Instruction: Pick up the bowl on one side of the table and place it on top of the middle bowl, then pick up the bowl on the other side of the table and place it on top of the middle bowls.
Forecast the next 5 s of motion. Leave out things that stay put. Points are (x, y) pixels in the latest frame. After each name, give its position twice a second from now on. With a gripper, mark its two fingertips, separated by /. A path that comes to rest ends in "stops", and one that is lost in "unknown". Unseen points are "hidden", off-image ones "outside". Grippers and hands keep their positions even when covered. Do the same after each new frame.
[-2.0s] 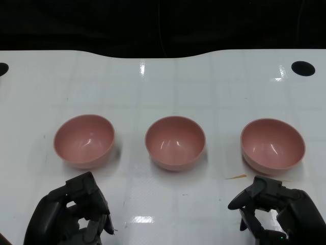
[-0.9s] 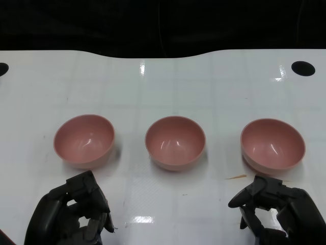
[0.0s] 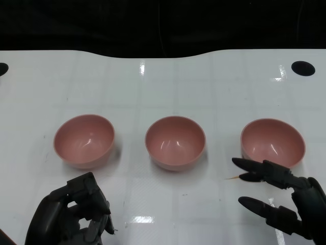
pink bowl: (273, 146) (273, 146) (273, 146) (273, 146) (273, 146) (272, 146) (268, 141) (255, 119) (228, 114) (191, 119) (176, 124)
left gripper: (106, 214)/(110, 213) (106, 217)/(110, 215) (107, 218)/(111, 217) (108, 219)/(112, 218) (111, 220)/(115, 219) (114, 221)/(118, 220) (117, 222)/(120, 220) (117, 222)/(120, 221) (118, 222)/(121, 220) stops
right gripper: (238, 199)/(232, 159) (246, 192)/(243, 140) (249, 189)/(243, 138) (252, 186)/(244, 137) (255, 183)/(246, 138) (256, 182)/(246, 145) (253, 173)/(245, 152) (241, 153)/(242, 140) (220, 150)/(219, 135) (191, 152)/(186, 136) (178, 158)/(171, 141)

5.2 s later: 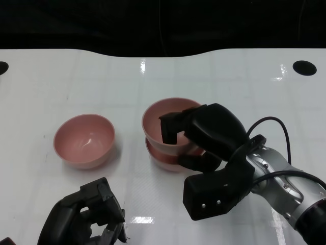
pink bowl: (175, 127) (179, 141) (181, 139) stops
left gripper: (121, 223)/(125, 221) (122, 222)/(125, 220) (122, 221)/(125, 220) (122, 221)/(125, 220) (122, 221)/(125, 220) (120, 219)/(123, 218) (117, 218)/(120, 217) (110, 212)/(123, 210) (103, 206)/(125, 203) (108, 206)/(126, 182) (114, 203)/(118, 148)
right gripper: (178, 161)/(170, 145) (179, 168)/(167, 150) (174, 175)/(156, 140) (174, 177)/(156, 127) (181, 176)/(165, 123) (196, 186)/(182, 144) (224, 194)/(204, 192) (235, 200)/(218, 201) (246, 207)/(231, 210) (252, 210)/(238, 216) (250, 210)/(236, 215)

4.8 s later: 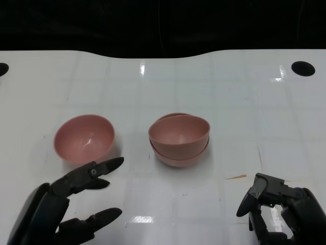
pink bowl: (84, 141) (84, 141) (84, 141) (84, 141) (83, 141) (80, 140) (87, 123) (113, 107) (146, 99) (169, 101) (178, 114)
left gripper: (122, 211)/(124, 158) (103, 190)/(110, 133) (96, 171)/(104, 115) (90, 172)/(103, 124) (86, 176)/(102, 137) (91, 171)/(99, 143) (100, 156)/(100, 133) (119, 141)/(120, 118) (142, 130)/(149, 106) (159, 130)/(169, 107) (164, 138)/(179, 119)
right gripper: (251, 210)/(237, 215) (248, 209)/(234, 214) (246, 208)/(233, 214) (246, 208)/(232, 214) (245, 209)/(231, 214) (245, 209)/(231, 214) (246, 210)/(231, 216) (245, 211)/(231, 217) stops

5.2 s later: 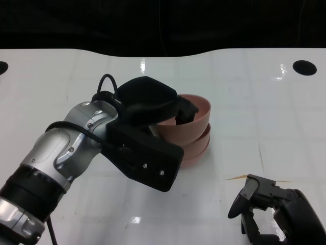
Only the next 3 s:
pink bowl: (179, 120) (178, 134) stops
left gripper: (164, 142)/(181, 125) (166, 152)/(195, 123) (172, 163)/(200, 116) (170, 164)/(194, 103) (154, 176)/(172, 128) (134, 191)/(147, 164) (114, 207)/(121, 200)

